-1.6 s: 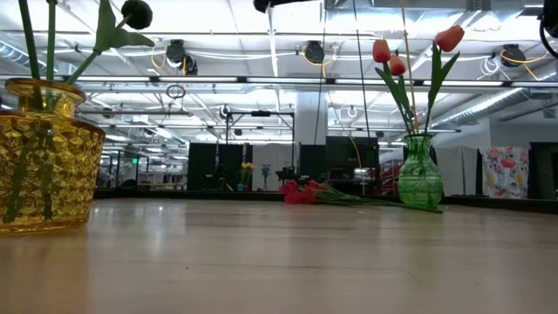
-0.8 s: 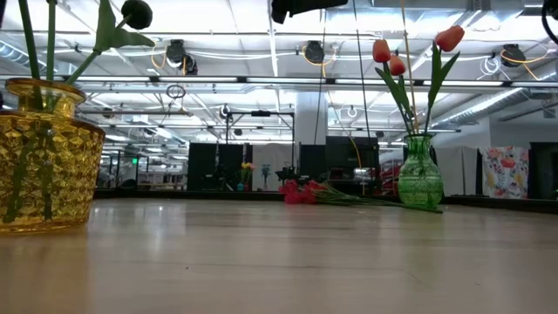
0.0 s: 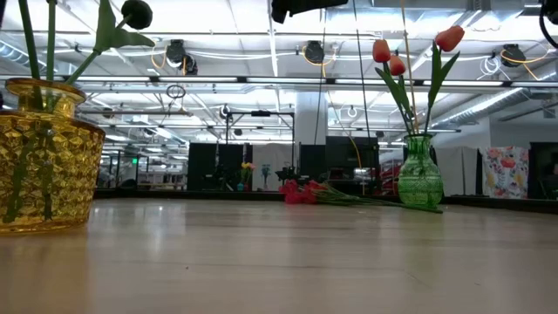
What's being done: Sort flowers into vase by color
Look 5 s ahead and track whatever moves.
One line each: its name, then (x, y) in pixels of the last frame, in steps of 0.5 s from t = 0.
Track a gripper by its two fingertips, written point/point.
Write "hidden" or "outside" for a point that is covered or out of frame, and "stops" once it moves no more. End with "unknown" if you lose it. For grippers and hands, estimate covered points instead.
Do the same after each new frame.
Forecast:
robot's left gripper: outside outside (344, 1)/outside (340, 39)/(358, 18) (341, 87)/(358, 78) (338, 139)/(353, 135) (343, 130)/(359, 120) (346, 163)/(363, 155) (342, 180)/(360, 172) (357, 158)/(374, 154) (323, 49)/(328, 47)

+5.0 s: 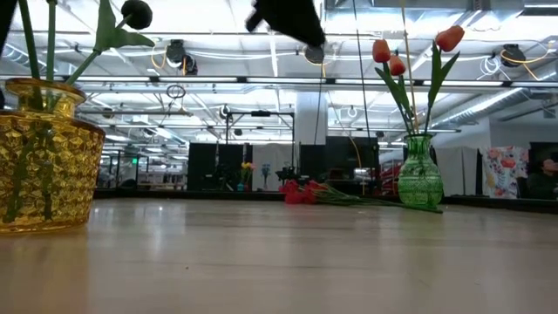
robot's left gripper: (319, 44)/(324, 42) (288, 28)/(290, 27) (290, 19)/(292, 17) (290, 19)/(292, 17) (299, 6)/(301, 4) (300, 5)/(301, 3) (298, 7)/(299, 5) (296, 10)/(298, 8) (300, 10)/(302, 7) stops
robot's right gripper: outside outside outside outside (523, 63)/(520, 72) (497, 107)/(500, 110) (466, 136)/(472, 136) (489, 138)/(494, 137) (495, 140)/(499, 138) (476, 147)/(480, 146) (455, 148)/(459, 147)

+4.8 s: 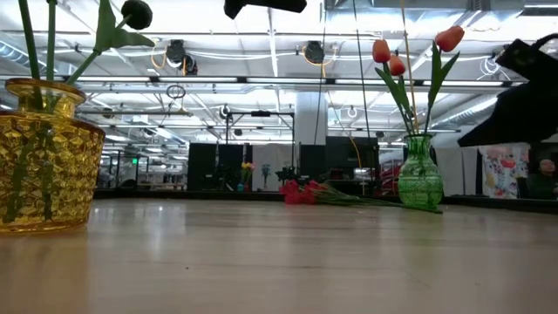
red flower bunch with green stem: (336, 196) (336, 196) (336, 196) (336, 196) (336, 196) (336, 196) (336, 196) (326, 196) (307, 179) (296, 153) (292, 120)
robot's left gripper: (301, 9)/(303, 6) (301, 9)/(303, 7) (301, 9)/(302, 7) (301, 10)/(302, 7) (300, 10)/(302, 8) (298, 14)/(299, 11) (297, 15)/(298, 13) (295, 18)/(296, 16) (294, 18)/(296, 16) (295, 18)/(296, 16) outside
robot's right gripper: (459, 142)/(463, 141) (446, 159)/(451, 158) (439, 170)/(444, 169) (431, 174)/(436, 173) (425, 186)/(430, 185) (422, 206)/(428, 204) (418, 216)/(423, 214) (421, 216)/(421, 215) (406, 183)/(406, 183) (400, 156)/(400, 156) (400, 129)/(400, 129)

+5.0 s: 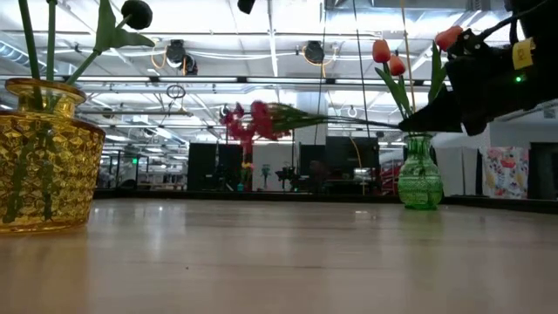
red flower bunch with green stem: (292, 120) (292, 120) (294, 129) (284, 140) (274, 150) (263, 156) (252, 142) (249, 113) (246, 93) (242, 73) (247, 45)
robot's left gripper: outside outside (314, 1)/outside outside outside outside outside outside outside (340, 1)/outside outside
robot's right gripper: (400, 129)/(400, 129) (400, 127)/(400, 127) (397, 133)/(397, 133) (388, 128)/(388, 128) (404, 125)/(404, 125) (408, 145)/(407, 145) (383, 134)/(383, 134) (375, 122)/(375, 122) (355, 116)/(355, 116) (351, 88)/(351, 88) (345, 66)/(345, 66)

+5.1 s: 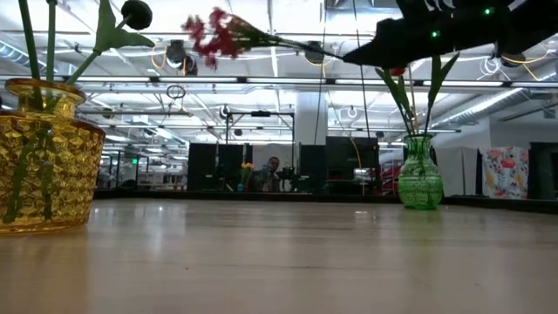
red flower bunch with green stem: (248, 39) (266, 2) hidden hidden hidden hidden hidden hidden hidden hidden hidden
robot's left gripper: outside (307, 5)/outside outside outside outside outside outside outside outside outside outside
robot's right gripper: (343, 60)/(343, 60) (345, 29)/(345, 29) outside outside outside outside outside outside outside outside outside

